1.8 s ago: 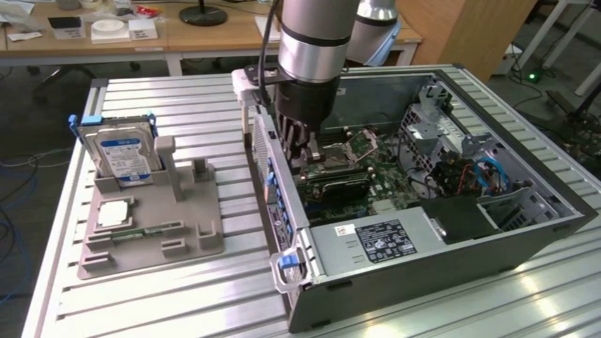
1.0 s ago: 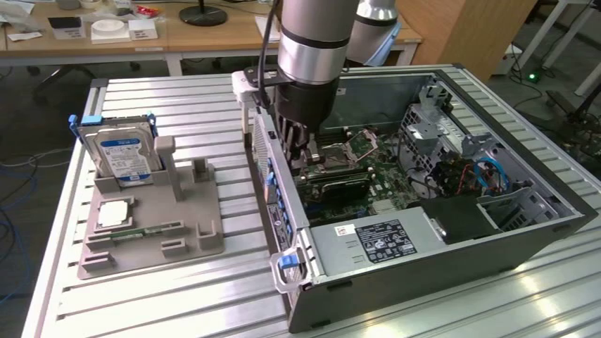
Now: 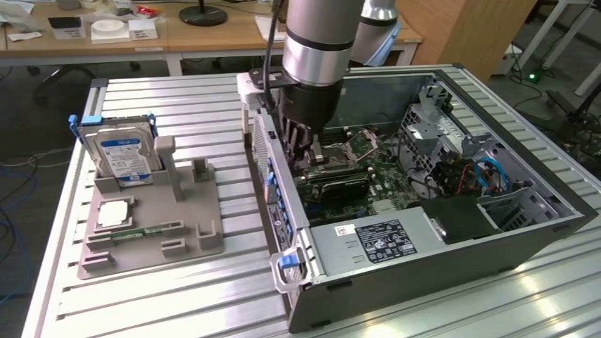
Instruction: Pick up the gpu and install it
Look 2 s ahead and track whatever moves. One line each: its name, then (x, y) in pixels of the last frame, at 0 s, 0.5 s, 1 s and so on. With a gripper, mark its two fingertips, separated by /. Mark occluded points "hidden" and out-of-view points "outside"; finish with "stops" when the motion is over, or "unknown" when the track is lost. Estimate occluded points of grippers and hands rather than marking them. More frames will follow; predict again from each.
metal CPU socket cover: (315, 149) (321, 150) (326, 152) (328, 154) (331, 157)
gripper: (293, 175)/(293, 175) (300, 173)/(300, 174) (309, 172)/(310, 172) (322, 170)/(322, 170) (333, 170)/(333, 170)

